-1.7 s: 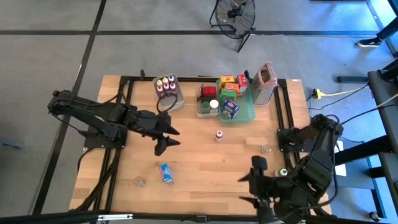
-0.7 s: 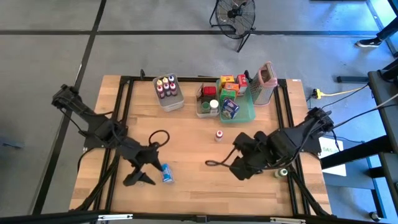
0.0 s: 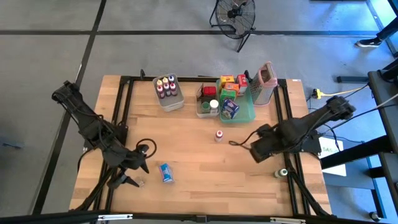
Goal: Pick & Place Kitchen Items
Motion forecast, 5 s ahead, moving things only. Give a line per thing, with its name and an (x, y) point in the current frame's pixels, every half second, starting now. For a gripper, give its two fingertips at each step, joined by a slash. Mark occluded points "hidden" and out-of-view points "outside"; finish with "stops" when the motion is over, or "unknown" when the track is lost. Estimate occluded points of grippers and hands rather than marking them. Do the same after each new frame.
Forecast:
clear glass shaker: hidden hidden hidden hidden hidden hidden (239, 147) (227, 134) (215, 121) (205, 110) hidden
robot's left gripper: (148, 174)/(139, 187) (154, 155)/(148, 169) (158, 147)/(153, 161) (160, 144)/(155, 158) (160, 143)/(155, 157) (160, 143)/(155, 157) (160, 143)/(155, 157) (161, 141)/(157, 155) (160, 140)/(158, 154) (159, 140)/(157, 153) (158, 137)/(157, 151)
robot's right gripper: (264, 154)/(273, 149) (265, 151)/(274, 147) (265, 151)/(274, 148) (263, 150)/(272, 147) (260, 151)/(269, 148) (257, 154)/(263, 151) (241, 149)/(244, 144) (223, 130)/(226, 124) (213, 110)/(214, 104) (207, 114)/(207, 107) (210, 117)/(210, 110)

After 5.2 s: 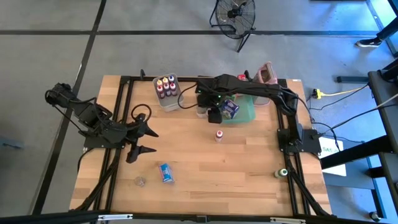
robot's right gripper: (211, 116)/(211, 109) (211, 111)/(212, 105) (212, 111)/(213, 105) (212, 111)/(213, 103) (215, 111)/(217, 104) (215, 114)/(217, 105) (212, 111)/(215, 101) (210, 110)/(215, 99) (208, 131)/(213, 119) (215, 162)/(222, 149) (221, 177)/(230, 165)

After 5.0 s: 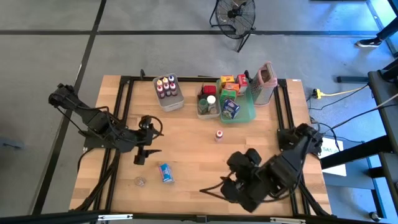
small red bottle with white cap: (219, 136) (219, 136) (219, 136) (219, 136) (219, 136) (219, 136) (219, 136) (219, 135) (214, 127) (197, 111) (174, 95)
robot's left gripper: (164, 136)/(162, 150) (175, 128)/(174, 143) (208, 131)/(204, 144) (221, 130)/(219, 141) (223, 125)/(221, 136) (223, 129)/(220, 140) (224, 130)/(221, 139) (223, 131)/(222, 135) (221, 129)/(220, 134) (199, 106)/(199, 111) (169, 82)/(171, 86)
robot's right gripper: (221, 177)/(230, 165) (221, 178)/(230, 165) (232, 184)/(240, 166) (237, 180)/(244, 162) (234, 174)/(240, 156) (231, 169)/(237, 151) (230, 166)/(236, 149) (228, 165)/(235, 148) (227, 164)/(234, 147) (227, 164)/(232, 146) (231, 162)/(234, 144)

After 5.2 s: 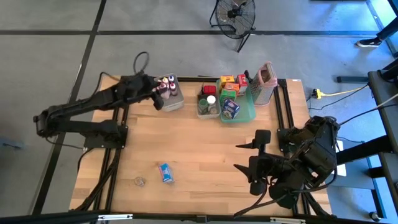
robot's left gripper: (165, 84)/(167, 87) (161, 86)/(164, 88) (166, 90)/(169, 92) (166, 91)/(170, 93) (167, 89)/(172, 93) (166, 80)/(171, 86) (166, 97)/(164, 106) (165, 115)/(155, 125) (153, 132)/(140, 142) (160, 141)/(148, 152) (163, 151)/(152, 161)
robot's right gripper: (234, 164)/(236, 146) (231, 154)/(233, 137) (230, 147)/(230, 129) (230, 148)/(229, 131) (230, 148)/(230, 131) (231, 152)/(230, 134) (229, 164)/(228, 146) (215, 172)/(216, 154) (183, 184)/(186, 166) (170, 201)/(173, 181) (169, 199)/(172, 179)

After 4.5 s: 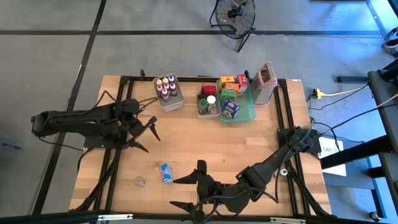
robot's left gripper: (160, 142)/(149, 152) (163, 152)/(152, 161) (167, 158)/(155, 168) (167, 166)/(155, 174) (170, 167)/(158, 175) (172, 166)/(160, 174) (174, 164)/(162, 172) stops
robot's right gripper: (170, 201)/(173, 181) (169, 199)/(172, 179) (169, 199)/(172, 179) (169, 201)/(172, 181) (169, 201)/(172, 181) (169, 200)/(172, 181) (169, 200)/(172, 181) (174, 198)/(179, 180) (178, 192)/(186, 180) (178, 174)/(188, 166) (177, 168)/(187, 160)

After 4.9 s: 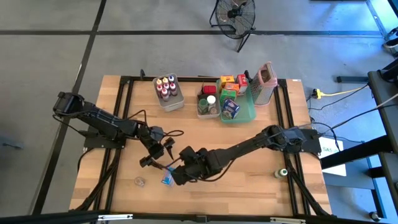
small light blue box: (169, 176) (168, 176) (167, 175) (167, 175) (168, 175) (169, 175) (170, 175) (171, 174) (175, 169) (176, 162) (177, 158)
robot's left gripper: (173, 161)/(162, 169) (173, 161)/(163, 169) (173, 161)/(163, 170) (172, 166)/(160, 174) (173, 168)/(161, 176) (173, 168)/(161, 176) (175, 170)/(163, 178) (177, 173)/(167, 179) (179, 168)/(174, 172) (180, 160)/(176, 165) (178, 155)/(174, 160)
robot's right gripper: (178, 168)/(188, 161) (177, 173)/(187, 165) (171, 168)/(180, 160) (171, 168)/(180, 160) (172, 168)/(181, 160) (177, 169)/(186, 162) (177, 172)/(187, 164) (182, 176)/(192, 169) (187, 182)/(197, 173) (187, 185)/(196, 173) (184, 173)/(194, 161)

